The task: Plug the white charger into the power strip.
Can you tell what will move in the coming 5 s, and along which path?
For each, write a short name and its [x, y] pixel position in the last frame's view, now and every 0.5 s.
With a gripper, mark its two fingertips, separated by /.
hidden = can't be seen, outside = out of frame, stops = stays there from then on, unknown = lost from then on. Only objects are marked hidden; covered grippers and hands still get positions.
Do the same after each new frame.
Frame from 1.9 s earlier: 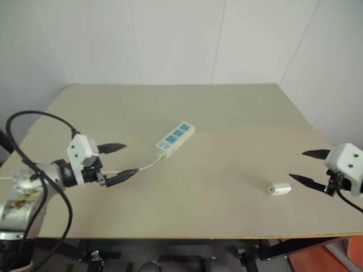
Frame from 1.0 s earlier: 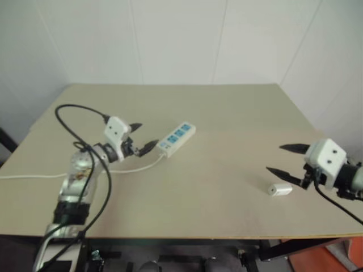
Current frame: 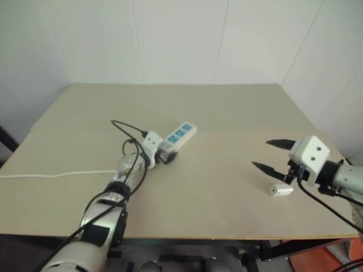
white power strip with blue sockets: [176, 139] [180, 141] [191, 158] [198, 169] [198, 169] [200, 171] [206, 186] [208, 192] stops
left gripper: [163, 142]/[178, 152] [165, 143]/[179, 151] [176, 155]/[187, 170] [183, 162]/[191, 181] [182, 163]/[190, 181] [183, 165]/[190, 182] [186, 176]/[192, 197] [188, 180]/[192, 202] [187, 181]/[192, 203] stops
right gripper: [265, 142]/[252, 162] [265, 144]/[251, 164] [266, 145]/[252, 165] [267, 146]/[253, 166] [269, 146]/[255, 166] [269, 145]/[256, 166] [272, 143]/[262, 165] [276, 164]/[279, 187] [274, 175]/[278, 196] [271, 180]/[275, 200] [270, 182]/[272, 199]

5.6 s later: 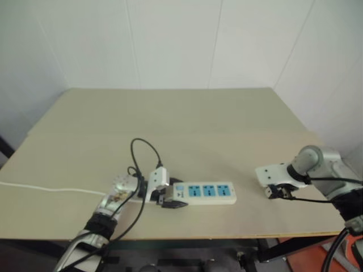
white charger: [276, 191] [249, 185] [214, 177] [191, 176] [191, 177] [190, 179] [191, 180] [194, 182] [196, 184] [192, 185] [191, 186]
right gripper: [268, 185]/[269, 198] [242, 179]/[241, 191] [209, 170]/[206, 182] [187, 169]/[182, 179] [188, 171]/[183, 180] [187, 172]/[182, 182] [188, 173]/[183, 183] [190, 175]/[186, 185] [192, 177]/[188, 188] [188, 178]/[184, 189] [187, 179]/[183, 190]

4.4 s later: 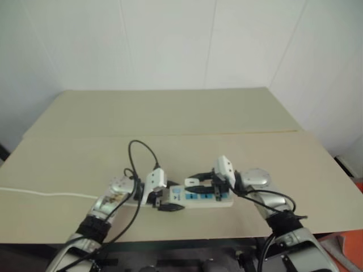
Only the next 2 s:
left gripper: [180, 185]/[185, 207] [179, 186]/[184, 209] [178, 186]/[183, 209] [178, 186]/[183, 209] [175, 185]/[178, 210]
right gripper: [188, 178]/[184, 189] [187, 178]/[183, 190] [186, 179]/[183, 190] [185, 179]/[184, 199] [204, 163]/[201, 183]

